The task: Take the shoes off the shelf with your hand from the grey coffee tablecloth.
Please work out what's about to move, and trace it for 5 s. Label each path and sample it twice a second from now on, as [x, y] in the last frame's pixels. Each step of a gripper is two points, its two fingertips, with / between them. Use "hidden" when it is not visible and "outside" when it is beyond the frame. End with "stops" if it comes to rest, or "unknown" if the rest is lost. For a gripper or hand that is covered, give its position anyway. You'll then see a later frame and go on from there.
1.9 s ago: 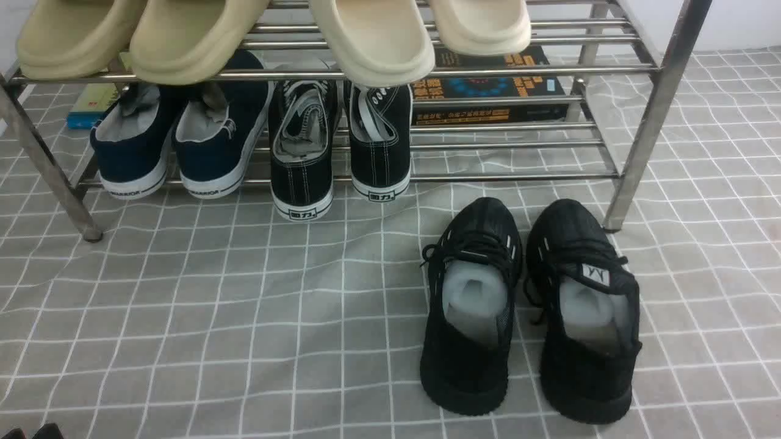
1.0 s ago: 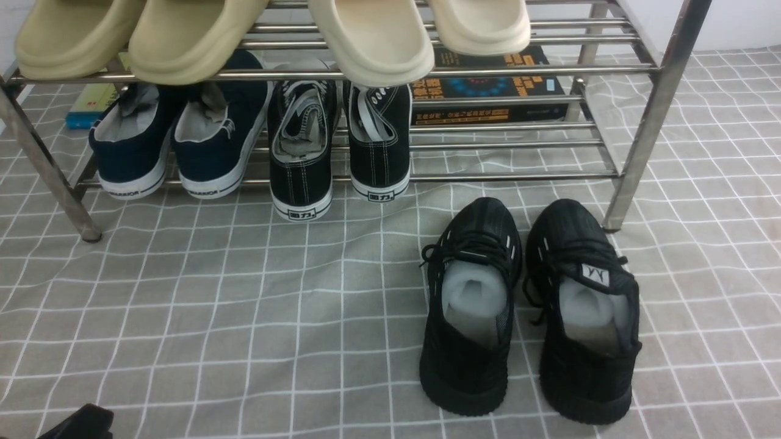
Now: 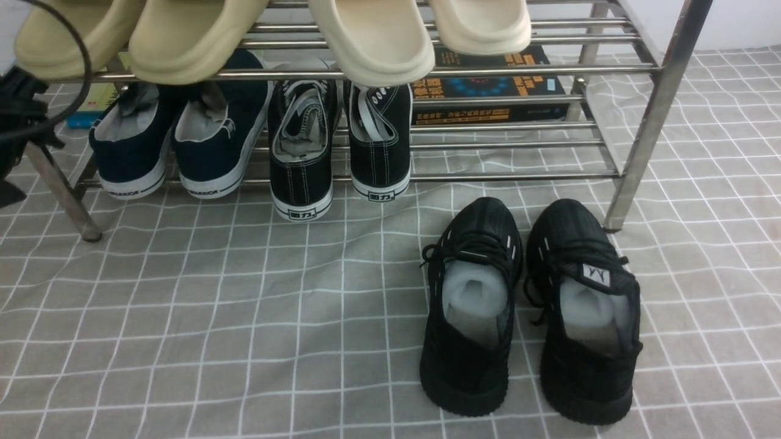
navy slip-on shoe: [140, 128] [140, 128] [141, 129] [140, 149] [126, 231] [113, 313] [106, 344] stops
robot's left gripper: [16, 189]/[51, 142] [73, 168]/[106, 127] [95, 176]/[123, 138] [109, 185]/[113, 180] [27, 274]/[34, 267] [19, 416]/[26, 407] [7, 351]/[52, 308] [111, 224]/[140, 195] [192, 147]/[197, 141] [177, 166]/[200, 130] [191, 180]/[195, 175]

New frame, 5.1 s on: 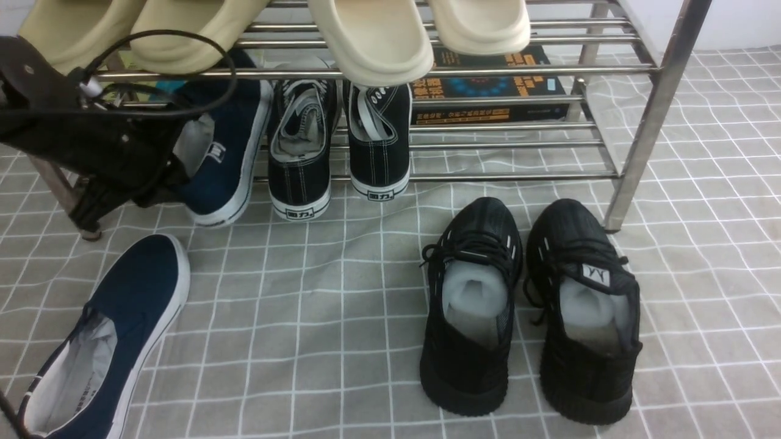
navy slip-on shoe: [221, 140] [208, 226] [211, 311] [214, 346] stops
robot's left gripper: [188, 190]/[192, 185] [119, 289]/[125, 284] [157, 368]/[163, 364] [135, 405]/[144, 399] [70, 419]/[102, 412] [132, 400]/[132, 400] [137, 350]/[138, 350] [18, 435]/[20, 435] outside stops

